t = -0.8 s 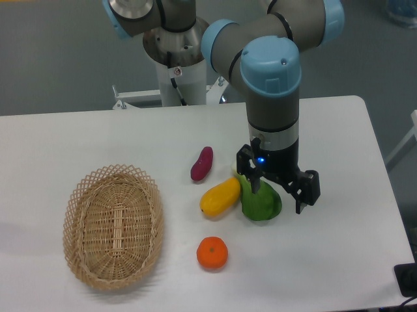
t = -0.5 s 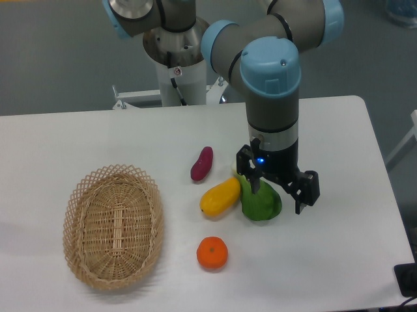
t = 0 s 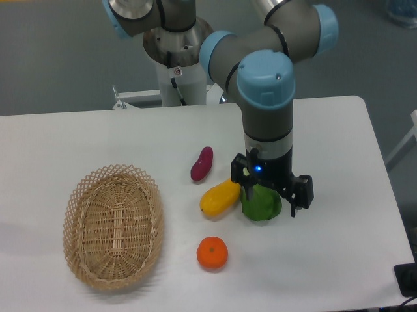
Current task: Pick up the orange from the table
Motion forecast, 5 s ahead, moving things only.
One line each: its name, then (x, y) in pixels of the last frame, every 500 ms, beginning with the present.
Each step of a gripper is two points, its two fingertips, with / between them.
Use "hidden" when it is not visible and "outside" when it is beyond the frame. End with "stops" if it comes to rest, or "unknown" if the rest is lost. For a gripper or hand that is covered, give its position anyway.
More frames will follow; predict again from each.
orange: (212, 253) (212, 253) (212, 253) (212, 253) (212, 253) (212, 253) (213, 253) (216, 253) (221, 253) (234, 249) (241, 244)
gripper: (292, 212)/(252, 195) (277, 228)/(235, 220) (259, 234)/(219, 231) (253, 233)/(215, 241) (242, 239)/(206, 248) (232, 247)/(196, 255) (231, 250)/(197, 258) (232, 251)/(201, 258) (231, 253)/(204, 259) (249, 249)/(219, 251) (261, 250)/(227, 244)

